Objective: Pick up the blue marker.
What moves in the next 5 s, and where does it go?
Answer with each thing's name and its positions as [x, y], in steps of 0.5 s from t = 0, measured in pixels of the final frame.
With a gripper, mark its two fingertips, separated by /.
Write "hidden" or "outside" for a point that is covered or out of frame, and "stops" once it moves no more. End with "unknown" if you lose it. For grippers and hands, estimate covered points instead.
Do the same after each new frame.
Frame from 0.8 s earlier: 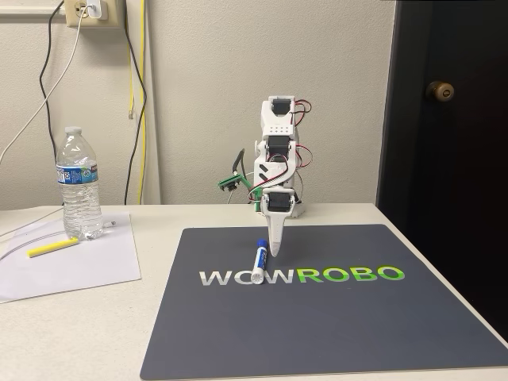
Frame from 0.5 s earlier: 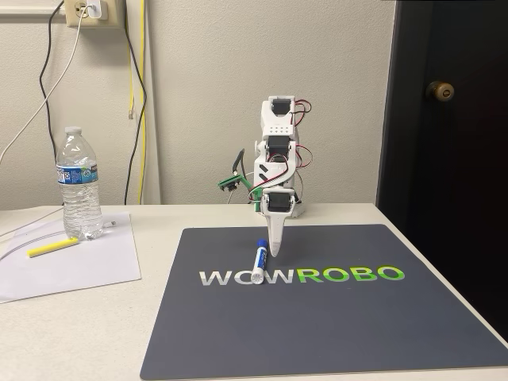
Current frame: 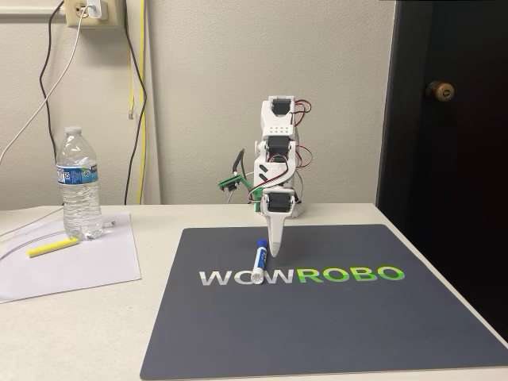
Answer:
white robot gripper: [275, 253]/[275, 256] [275, 253]/[275, 256] [275, 253]/[275, 256] [273, 246]/[273, 248] [261, 231]/[264, 231] [251, 228]/[255, 227] [248, 238]/[273, 238] [245, 253]/[283, 254] [244, 260]/[276, 262] [247, 261]/[270, 263] [249, 262]/[264, 263]

